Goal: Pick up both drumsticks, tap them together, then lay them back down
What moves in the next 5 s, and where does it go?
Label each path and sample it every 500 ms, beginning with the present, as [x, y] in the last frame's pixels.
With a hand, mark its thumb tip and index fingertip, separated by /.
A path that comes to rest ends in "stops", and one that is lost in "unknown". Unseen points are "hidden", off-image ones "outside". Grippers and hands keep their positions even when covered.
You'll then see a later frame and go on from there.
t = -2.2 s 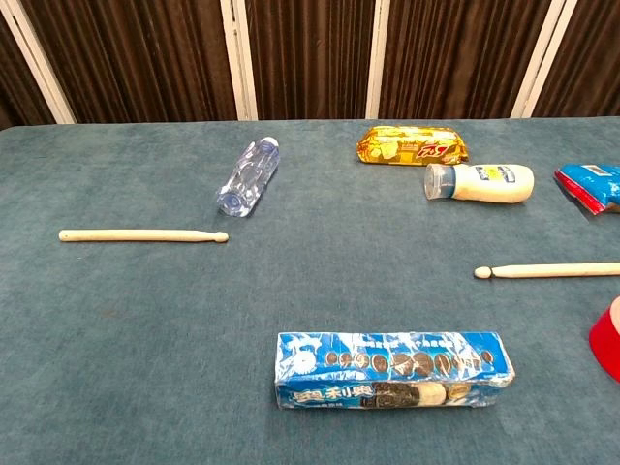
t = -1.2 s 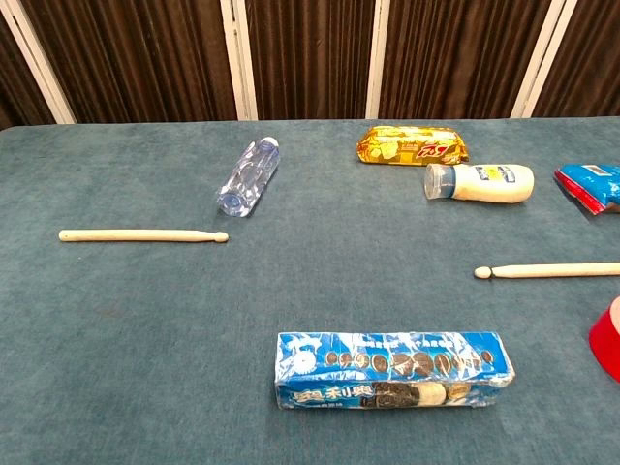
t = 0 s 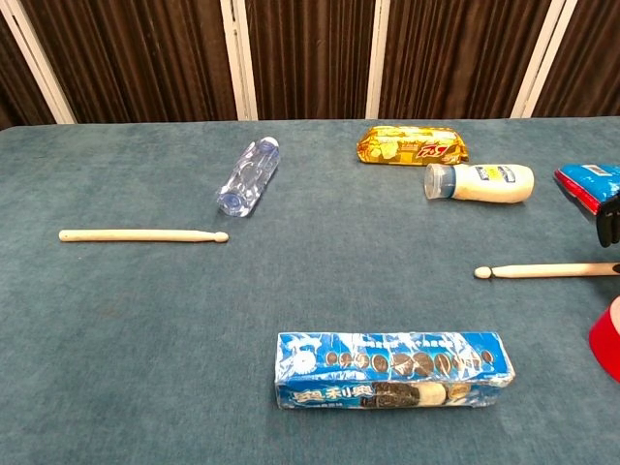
wooden drumstick: [566, 270] [566, 270] [566, 270] [566, 270] [566, 270] [563, 270] [551, 265] [532, 257] [529, 242] [529, 171] [535, 113]
right robot hand: [613, 268]/[616, 242] [604, 284]/[608, 260] [600, 276]/[606, 256] [602, 274]/[610, 256] [602, 276]/[614, 263] [599, 277]/[612, 263] [590, 275]/[605, 260] [576, 269]/[595, 255] [574, 257]/[593, 244] [573, 194]/[594, 183] [578, 141]/[600, 129]

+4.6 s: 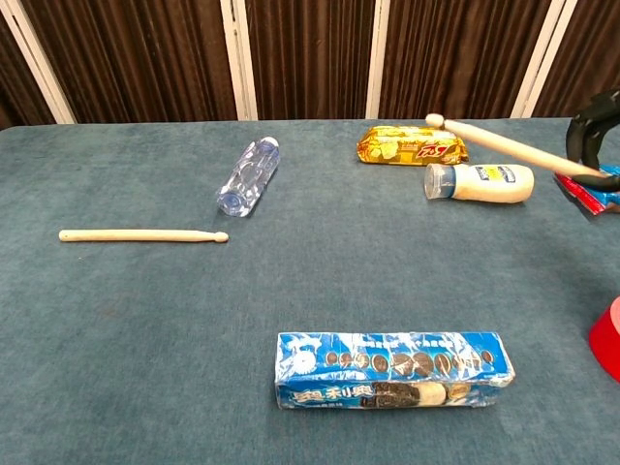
wooden drumstick: [529, 154] [537, 103] [548, 75] [562, 73] [575, 66] [575, 70] [579, 71] [582, 71] [583, 71] [584, 70] [579, 69]
left robot hand: outside outside [29, 232]/[46, 195] [77, 239]/[85, 214] [102, 243]/[102, 223] [110, 242]/[107, 224] [113, 245]/[103, 231] [114, 246]/[101, 232] [114, 246]/[101, 232] [114, 245]/[101, 232] [111, 243]/[98, 228]
right robot hand: [573, 178]/[594, 169] [579, 132]/[602, 119] [589, 105]/[611, 91] [602, 101]/[618, 86] [617, 96]/[618, 80] [618, 100]/[618, 84] outside outside outside outside outside

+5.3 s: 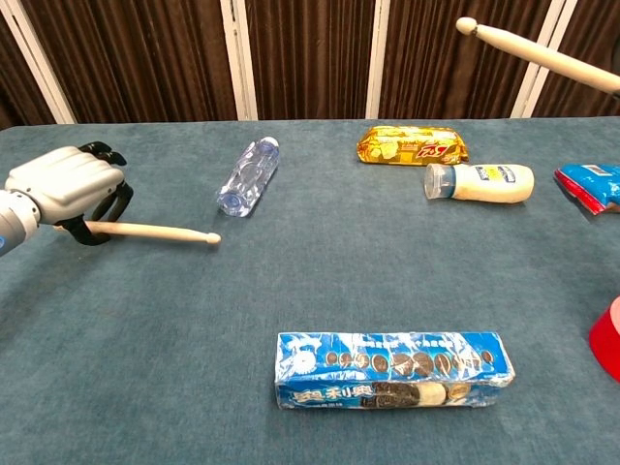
wooden drumstick: [138, 230] [145, 198] [175, 153] [196, 136] [213, 128] [225, 123] [271, 100] [295, 70] [316, 57] [326, 31] [335, 37]
wooden drumstick: [572, 68] [554, 73] [526, 35] [495, 9] [468, 3] [452, 9] [442, 9] [449, 13] [457, 9] [449, 12] [426, 26]
left robot hand: [108, 237]/[93, 222] [119, 215]/[101, 200] [150, 179]/[129, 167] [172, 167]/[151, 156] [191, 163]/[170, 154] [227, 164]/[206, 158] [271, 153]/[247, 149] [285, 127]/[260, 121] [306, 108]/[281, 100] [321, 78]/[294, 70] [328, 90]/[302, 78]
right robot hand: [614, 94]/[618, 78] [596, 95]/[617, 80] [560, 59]/[583, 43] [520, 34]/[545, 15] [484, 23]/[510, 4] [481, 44]/[507, 25] [474, 46]/[498, 27] [481, 48]/[507, 31] [488, 43]/[513, 24] [481, 46]/[506, 28] [456, 53]/[479, 36]

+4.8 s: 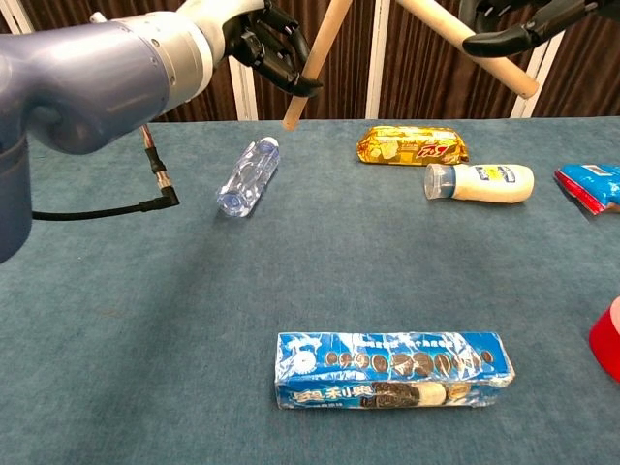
wooden drumstick: [327, 32] [347, 46] [334, 46] [197, 19] [82, 120] [58, 218] [102, 272] stops
wooden drumstick: [433, 15] [415, 43] [426, 35] [470, 70] [503, 150] [511, 217] [521, 220] [525, 224] [503, 247] [465, 270] [462, 268]
left robot hand: [321, 86]/[294, 75] [340, 95]/[314, 83] [321, 98]/[294, 83] [189, 65]/[162, 45] [59, 148]/[21, 134] [32, 232]/[3, 217] [77, 281]/[53, 266] [58, 212]/[45, 203] outside outside outside
right robot hand: [464, 45]/[486, 26] [445, 67]/[467, 50] [454, 59]/[478, 42] [503, 92]/[525, 79] [541, 169]/[558, 156] [547, 233]/[564, 222] [559, 236]/[575, 225] [561, 240]/[578, 229] [547, 259]/[562, 244] [512, 275]/[525, 259] [500, 274]/[513, 259]

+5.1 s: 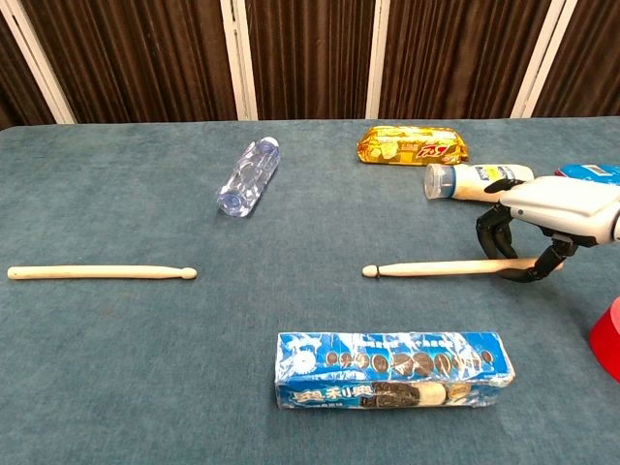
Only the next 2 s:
wooden drumstick: [463, 267] [472, 277] [474, 268] stops
right robot hand: [499, 273]/[512, 259] [509, 279]/[514, 264] [522, 257]/[519, 231] [546, 239]/[532, 201] outside

